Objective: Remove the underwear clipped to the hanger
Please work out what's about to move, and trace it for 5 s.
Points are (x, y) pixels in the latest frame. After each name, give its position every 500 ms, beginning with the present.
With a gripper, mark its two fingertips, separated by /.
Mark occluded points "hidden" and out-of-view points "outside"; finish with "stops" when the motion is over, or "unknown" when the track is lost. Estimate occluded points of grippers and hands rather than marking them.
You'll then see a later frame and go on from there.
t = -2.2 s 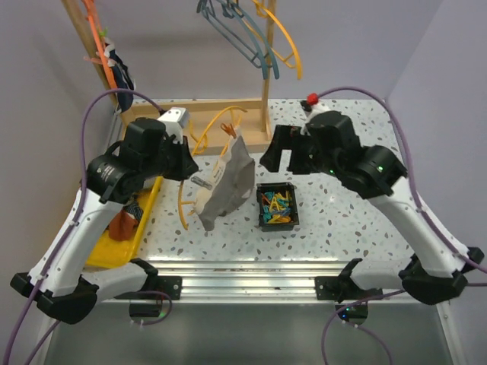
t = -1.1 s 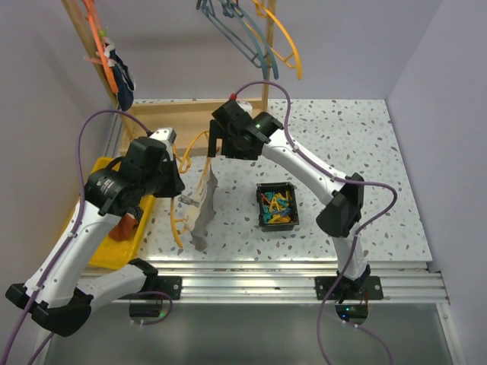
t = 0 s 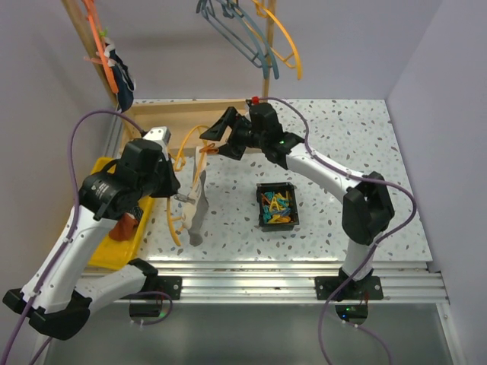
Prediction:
gray underwear with beige waistband: (196, 200) (198, 208) (199, 209) (200, 210) (203, 211) (206, 209) (206, 209) (209, 210) (211, 211) (208, 211) (205, 212)
orange clothespin: (208, 149) (206, 151) (250, 173) (277, 193) (277, 197) hidden hidden hidden hidden hidden hidden
robot's right gripper: (201, 138)/(215, 151) (207, 148)/(208, 149) (244, 148)/(246, 150) (277, 189)/(291, 192) (248, 190)/(271, 192) (207, 199)/(225, 202) (185, 204)/(204, 207) (191, 211)/(204, 211) (209, 211)/(209, 211) (215, 209)/(216, 209) (201, 214)/(202, 214)

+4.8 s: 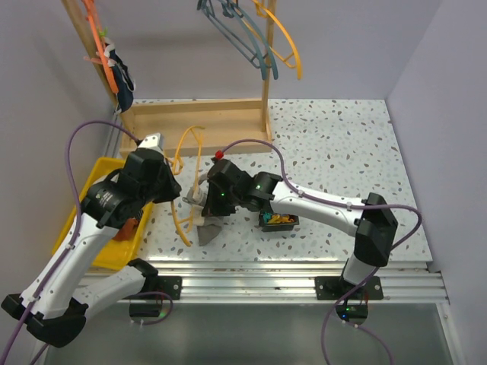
gray underwear with beige waistband: (206, 211) (204, 211) (204, 209) (205, 208) (206, 208) (196, 213) (189, 216) (192, 217) (211, 218) (235, 221) (235, 221)
gray clothespin: (191, 201) (187, 200) (187, 196) (190, 194) (192, 194) (190, 195) (191, 198) (196, 197) (215, 198) (247, 199) (276, 198)
robot's right gripper: (205, 213)/(206, 213) (189, 216)/(204, 218) (200, 213)/(227, 214) (182, 194)/(211, 194) (183, 195)/(212, 194) (215, 199)/(244, 199) (191, 193)/(213, 198) (193, 199)/(194, 199) (251, 192)/(253, 193) (238, 199)/(240, 200) (283, 200)/(290, 201)

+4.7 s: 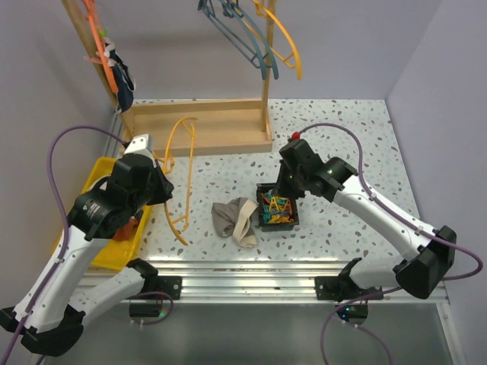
yellow hanger: (179, 179) (181, 179) (190, 166) (196, 162) (197, 167) (195, 171) (182, 171) (184, 147) (193, 107) (202, 68) (198, 37)
gray clothespin: (275, 193) (277, 203) hidden hidden hidden (277, 204) stops
robot's left gripper: (170, 186)/(172, 186) (172, 185)/(174, 184) (181, 179)/(183, 178) (188, 166)/(190, 165) (187, 171)/(189, 171) (190, 173)/(192, 172) (175, 167)/(204, 158) (114, 148)/(138, 130) (116, 166)/(142, 149) (115, 172)/(141, 155) (116, 173)/(142, 157)
robot's right gripper: (274, 194)/(277, 194) (271, 202)/(298, 202) (252, 217)/(277, 213) (218, 227)/(242, 213) (195, 229)/(222, 209) (198, 212)/(199, 211) (197, 219)/(199, 217) (211, 198)/(213, 196) (199, 126)/(202, 125) (205, 96)/(207, 96) (204, 63)/(206, 63)

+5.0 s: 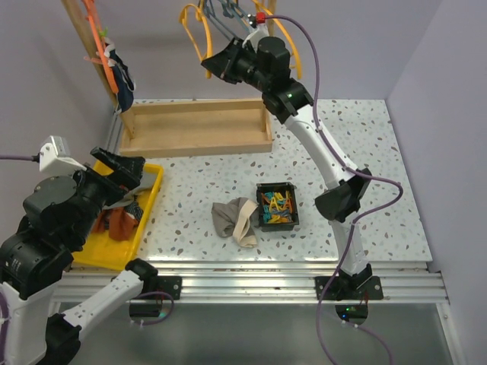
yellow hanger: (198, 36) (200, 28) (205, 24) (215, 31) (225, 32) (224, 33) stops
gray underwear with beige waistband: (235, 221) (235, 221) (235, 221) (235, 221) (235, 221) (235, 221) (236, 217) (229, 214) (163, 207) (122, 217) (124, 224)
robot's left gripper: (116, 173)/(142, 157) (119, 174)/(144, 158) (121, 175)/(147, 159) (124, 174)/(150, 158) (185, 175)/(212, 172) (225, 200)/(245, 212) (229, 206)/(245, 223) (230, 211)/(231, 212) (137, 163)/(139, 163) (115, 212)/(116, 211) (123, 227)/(127, 222)
robot's right gripper: (204, 63)/(206, 63) (205, 45)/(206, 46) (212, 53)/(214, 54) (210, 82)/(233, 83) (255, 172)/(279, 168) (283, 192)/(309, 188) (292, 201)/(318, 197) (293, 200)/(319, 197) (283, 199)/(308, 195) (268, 200)/(290, 194) (266, 210)/(286, 202)

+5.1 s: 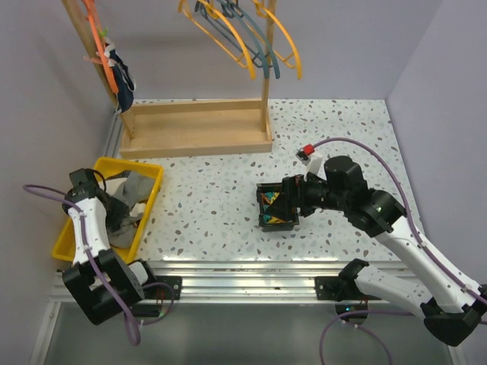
orange hanger: (99, 40) (99, 40) (99, 40) (99, 40) (99, 40) (104, 41) (118, 40) (125, 37) (130, 43) (153, 77) (178, 134)
navy underwear with white trim: (121, 79) (121, 79) (121, 79) (121, 79) (121, 79) (129, 85) (140, 89) (141, 86) (151, 95) (170, 136) (182, 188)
green clothespin: (103, 33) (103, 33) (103, 33) (103, 33) (103, 33) hidden hidden (134, 36) (138, 45) (169, 86) (194, 145)
pink clothespin: (94, 60) (94, 60) (94, 60) hidden hidden hidden hidden hidden hidden (144, 120) (163, 164)
robot's left gripper: (120, 227)/(128, 216) (106, 203)/(124, 180) (112, 136)/(138, 120) (94, 115)/(124, 99) (98, 97)/(125, 85) (120, 82)/(123, 81) (124, 64)/(128, 63) (127, 67)/(130, 67) (123, 70)/(127, 69) (142, 128)/(145, 128) (165, 179)/(167, 179)
robot's right gripper: (266, 211)/(286, 202) (262, 208)/(281, 200) (245, 185)/(264, 177) (244, 186)/(264, 179) (245, 188)/(264, 181) (245, 190)/(264, 183) (242, 191)/(261, 184) (241, 191)/(259, 183) (242, 196)/(260, 189) (241, 192)/(259, 184) (228, 176)/(244, 174)

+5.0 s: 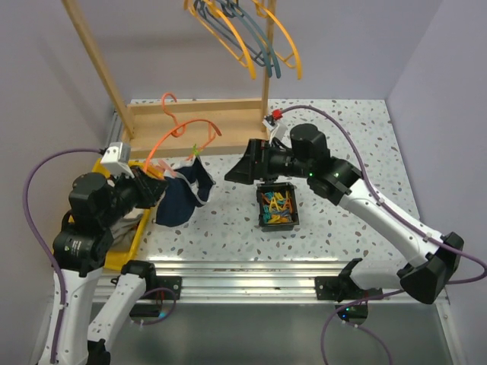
orange hanger: (180, 139) (187, 163) (197, 176) (198, 178) (198, 179) (199, 180) (194, 174) (182, 166) (184, 166) (190, 169) (197, 171)
navy underwear with white trim: (183, 192) (186, 210) (190, 220) (190, 221) (190, 222) (190, 222) (192, 219) (192, 214) (193, 213) (195, 215) (197, 216)
green clothespin: (196, 151) (199, 176) (213, 192) (215, 194) (217, 195) (219, 196) (228, 193) (247, 193) (262, 193) (266, 197) (270, 201)
pink clothespin: (165, 168) (171, 188) (180, 200) (180, 201) (180, 202) (181, 202) (177, 197) (168, 191) (169, 190) (175, 192) (180, 194)
robot's left gripper: (165, 181)/(168, 181) (170, 198)/(173, 198) (178, 212)/(180, 212) (179, 213)/(181, 213) (178, 213)/(180, 213) (177, 212)/(179, 212) (176, 206)/(179, 207) (164, 203)/(166, 203) (171, 204)/(173, 204) (179, 207)/(181, 208) (183, 209)/(185, 210)
robot's right gripper: (226, 177)/(243, 175) (218, 174)/(239, 180) (210, 187)/(230, 200) (204, 184)/(222, 201) (207, 189)/(212, 195) (217, 192)/(221, 197) (224, 185)/(228, 189) (237, 194)/(241, 198) (277, 192)/(285, 194) (244, 188)/(267, 195) (189, 191)/(206, 189)

